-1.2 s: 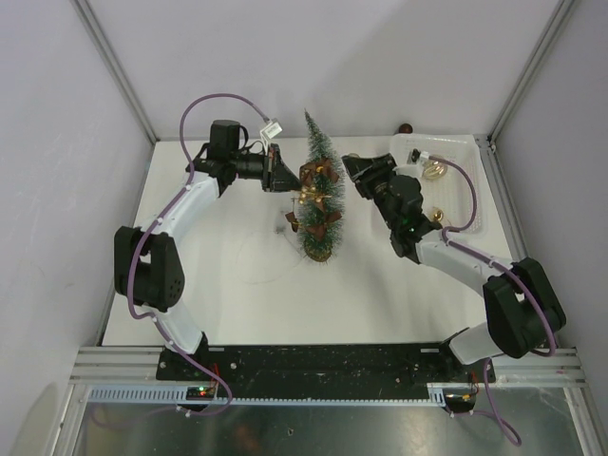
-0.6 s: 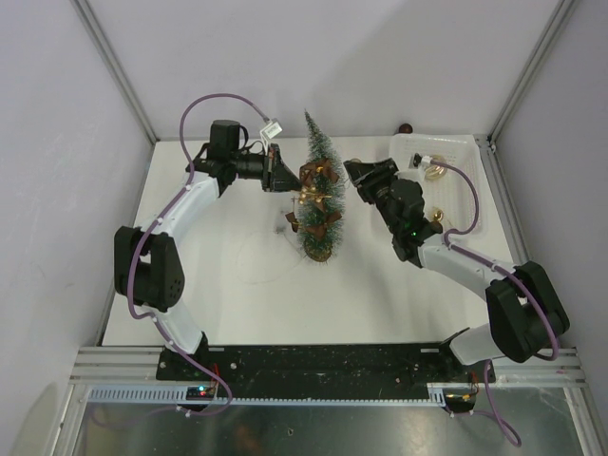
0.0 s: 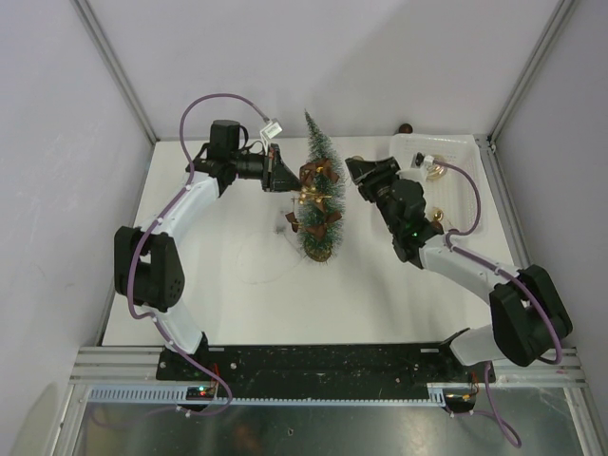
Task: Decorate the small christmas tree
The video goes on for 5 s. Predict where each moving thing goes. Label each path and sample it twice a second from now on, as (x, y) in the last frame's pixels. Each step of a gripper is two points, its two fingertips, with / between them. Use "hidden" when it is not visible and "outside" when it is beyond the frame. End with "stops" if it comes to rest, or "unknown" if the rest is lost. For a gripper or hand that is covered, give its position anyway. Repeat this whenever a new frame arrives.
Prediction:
small gold bauble: (356, 162) (357, 150) (355, 147) (356, 150) (362, 146) (356, 149) (350, 153) (354, 160) (356, 162) (351, 165) (348, 168)
robot's right gripper: (350, 160)/(355, 167) (351, 142)/(357, 150) (347, 144)/(354, 151) (350, 146)/(355, 155) (352, 145)/(357, 154) (350, 146)/(355, 155) (341, 151)/(345, 160) (346, 157)/(350, 167) (349, 160)/(353, 170) (344, 163)/(347, 172) (341, 167)/(345, 176)

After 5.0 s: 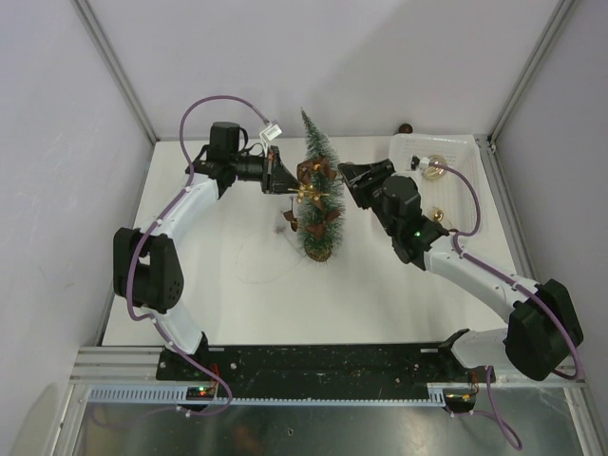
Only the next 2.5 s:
small gold bauble: (349, 168) (343, 175) (336, 172) (343, 180) (359, 210) (370, 171)
robot's right gripper: (341, 167)/(345, 176) (335, 173)/(339, 182) (327, 171)/(331, 179) (335, 180)/(340, 188) (341, 181)/(350, 193) (346, 184)/(356, 197)

